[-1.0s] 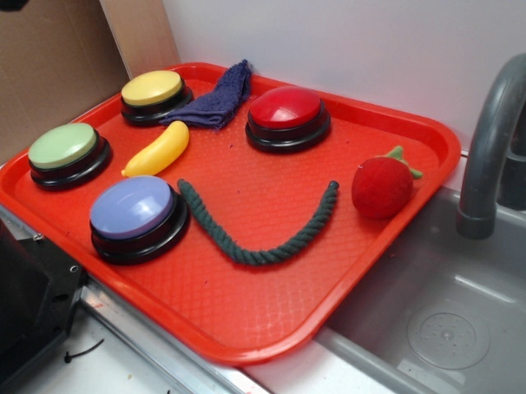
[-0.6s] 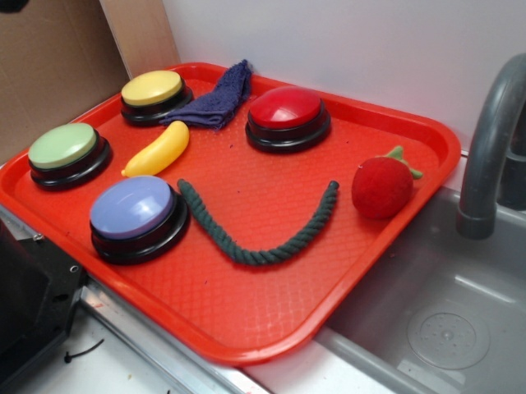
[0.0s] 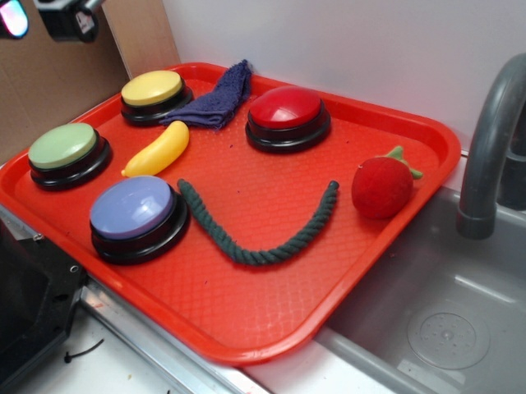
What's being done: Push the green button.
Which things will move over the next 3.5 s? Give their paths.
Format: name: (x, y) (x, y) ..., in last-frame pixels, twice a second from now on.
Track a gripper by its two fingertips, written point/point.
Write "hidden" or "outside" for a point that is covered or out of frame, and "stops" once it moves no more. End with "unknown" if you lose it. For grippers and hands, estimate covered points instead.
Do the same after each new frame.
robot's right gripper: (21, 30)/(79, 33) (21, 104)/(75, 112) (39, 120)/(89, 131) (44, 131)/(94, 141) (40, 131)/(90, 141) (28, 113)/(79, 123) (16, 101)/(69, 110) (12, 90)/(65, 99)

